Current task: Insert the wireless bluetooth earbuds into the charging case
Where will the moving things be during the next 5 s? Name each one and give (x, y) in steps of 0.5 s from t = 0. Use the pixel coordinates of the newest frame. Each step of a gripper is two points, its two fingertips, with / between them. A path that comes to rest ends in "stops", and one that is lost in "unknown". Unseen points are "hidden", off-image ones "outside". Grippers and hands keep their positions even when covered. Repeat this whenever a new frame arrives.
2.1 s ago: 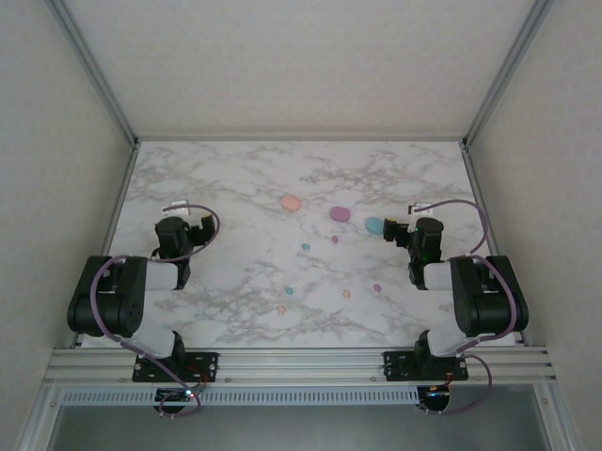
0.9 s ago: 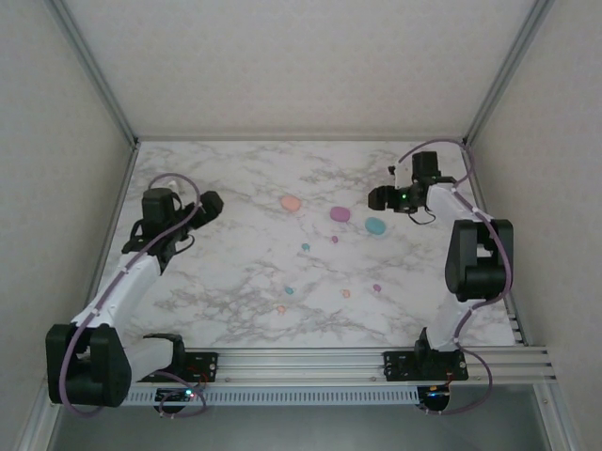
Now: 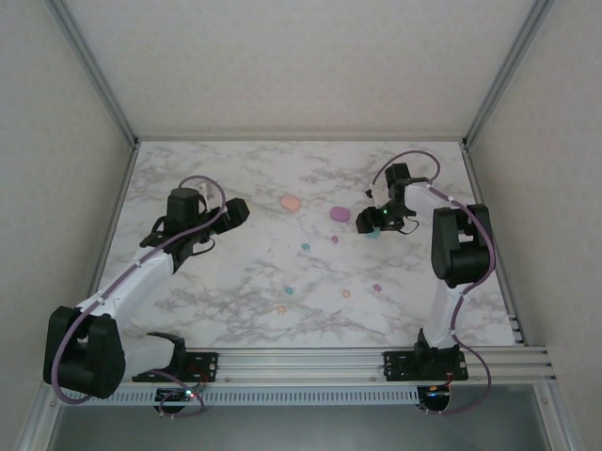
blue charging case: (375, 225) (375, 225) hidden (333, 201) (321, 205) (320, 204) (319, 199) (319, 193) (319, 193) (316, 194) (313, 195)
robot's left gripper: (216, 220)/(243, 209) (216, 219)/(243, 208) (218, 215)/(242, 205) (266, 190)/(284, 183) (299, 201)/(314, 199) (308, 206)/(317, 205) (310, 198)/(312, 197) (310, 192)/(312, 190) (310, 193)/(313, 191) (293, 195)/(307, 189) (280, 189)/(293, 207)
robot's right gripper: (359, 230)/(375, 229) (361, 234)/(375, 230) (360, 231)/(371, 226) (323, 213)/(332, 201) (311, 214)/(319, 201) (308, 214)/(315, 201) (316, 217)/(329, 195) (316, 210)/(326, 189) (317, 204)/(323, 189) (319, 201)/(324, 188) (316, 204)/(317, 193)

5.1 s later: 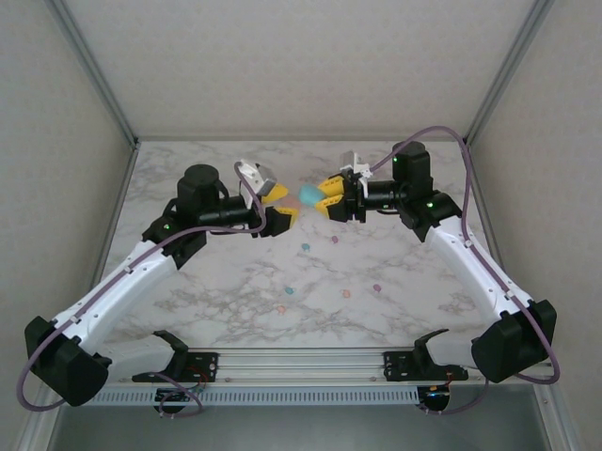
robot's left gripper: (285, 192)/(296, 211) (303, 194)/(307, 211) (304, 193)/(308, 207) (307, 196)/(309, 211) (307, 196)/(309, 211) (307, 198)/(309, 209) (306, 196)/(309, 211) (306, 197)/(308, 210) (305, 197)/(308, 208) (302, 193)/(305, 205) (299, 190)/(303, 202)

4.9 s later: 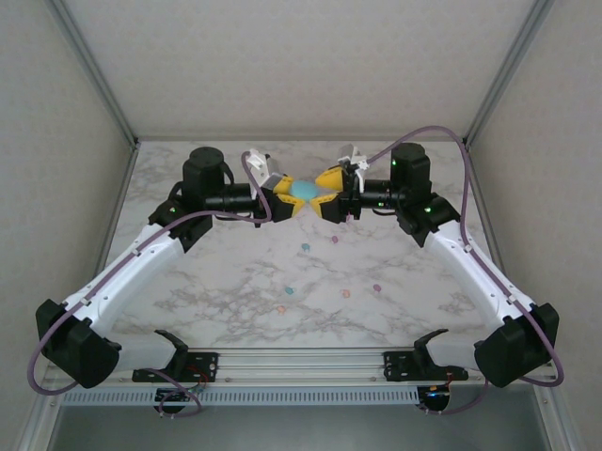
blue charging case: (303, 191) (302, 190) (299, 184) (285, 179) (267, 178) (252, 177) stops
robot's left gripper: (299, 190)/(303, 202) (300, 194)/(303, 205) (294, 190)/(299, 200) (278, 177)/(285, 185) (254, 180)/(261, 189) stops
robot's right gripper: (311, 203)/(316, 183) (312, 191)/(320, 172) (312, 175)/(322, 159) (339, 165)/(353, 166) (309, 224)/(318, 225) (299, 233)/(309, 234) (297, 240)/(308, 241) (296, 245)/(306, 245) (295, 248)/(304, 248) stops

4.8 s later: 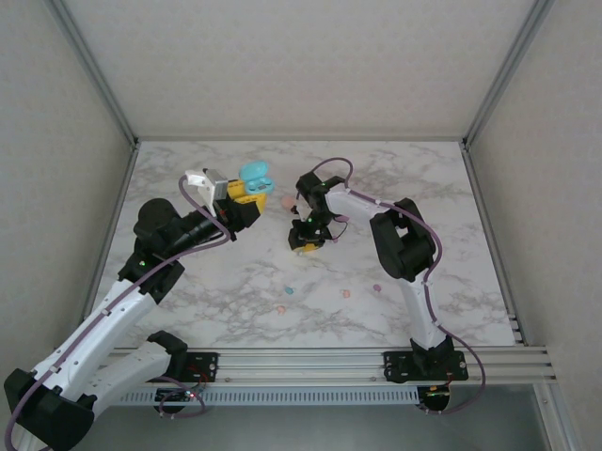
blue charging case: (257, 178) (255, 178) (253, 178) (252, 179) (252, 179) (253, 179) (253, 179) (250, 178) (253, 179) (274, 187) (285, 189)
blue earbud: (298, 251) (297, 251) (296, 251) (296, 251) (296, 251) (297, 250) (295, 242) (294, 223) (297, 209) (301, 203) (300, 199)
robot's left gripper: (254, 185)/(261, 193) (253, 185)/(261, 192) (249, 185)/(257, 193) (249, 185)/(258, 193) (249, 186)/(258, 193) (250, 186)/(258, 193) (251, 187)/(259, 194) (244, 184)/(253, 191) (247, 185)/(256, 193) (271, 195)/(278, 204) (282, 193)/(288, 204)
robot's right gripper: (292, 251)/(301, 251) (292, 244)/(302, 243) (290, 250)/(300, 248) (289, 253)/(297, 252) (290, 253)/(298, 251) (289, 253)/(297, 251) (290, 251)/(294, 251) (292, 206)/(294, 208) (294, 206)/(295, 208) (304, 194)/(305, 195) (298, 193)/(299, 193)

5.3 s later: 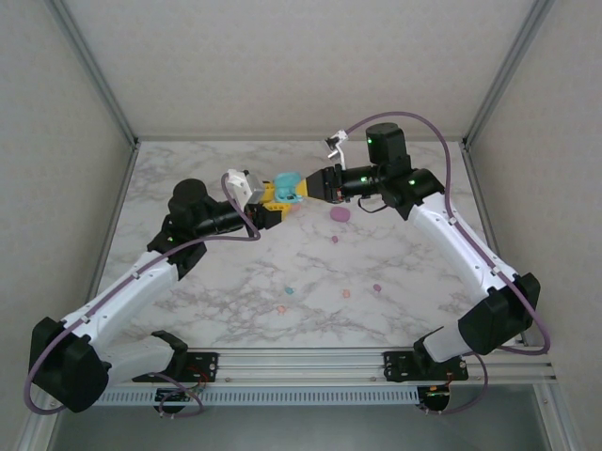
blue charging case: (288, 188) (288, 187) (289, 187) (289, 186) (288, 186) (271, 182) (253, 179) stops
blue earbud: (298, 197) (297, 195) (296, 193) (295, 192) (294, 192) (279, 188) (263, 183) (256, 183) stops
robot's left gripper: (284, 192)/(289, 203) (285, 192)/(290, 203) (285, 191)/(291, 202) (285, 191)/(290, 201) (285, 190)/(290, 201) (276, 185)/(282, 196) (248, 184)/(257, 195) stops
robot's right gripper: (297, 192)/(298, 193) (295, 187)/(296, 187) (295, 187)/(297, 187) (293, 184)/(297, 185) (294, 183)/(299, 184) (320, 174)/(329, 175) (303, 255)/(313, 255) (279, 281)/(288, 277) (282, 293)/(291, 286) stops

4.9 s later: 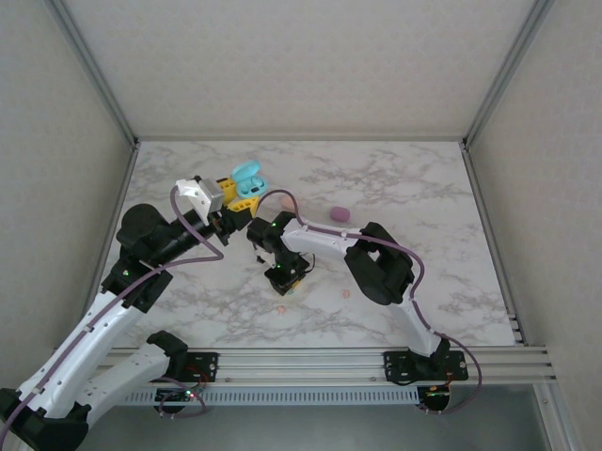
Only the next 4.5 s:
blue charging case: (248, 179) (249, 179) (264, 182) (280, 186) (292, 189) stops
blue earbud: (258, 182) (259, 182) (273, 186) (287, 190) (298, 194) hidden hidden hidden hidden hidden
blue earbud: (290, 291) (293, 288) (296, 256) (299, 224) (298, 198) (286, 197) stops
robot's left gripper: (245, 184)/(254, 195) (245, 184)/(254, 195) (259, 185)/(268, 194) (278, 190)/(285, 199) (287, 193)/(293, 203) stops
robot's right gripper: (283, 294)/(290, 288) (286, 290)/(291, 287) (309, 240)/(313, 241) (322, 200)/(326, 201) (293, 190)/(296, 192) (284, 190)/(287, 192) (282, 190)/(286, 191) (280, 188)/(286, 190) (281, 185)/(288, 187) (282, 185)/(290, 187)

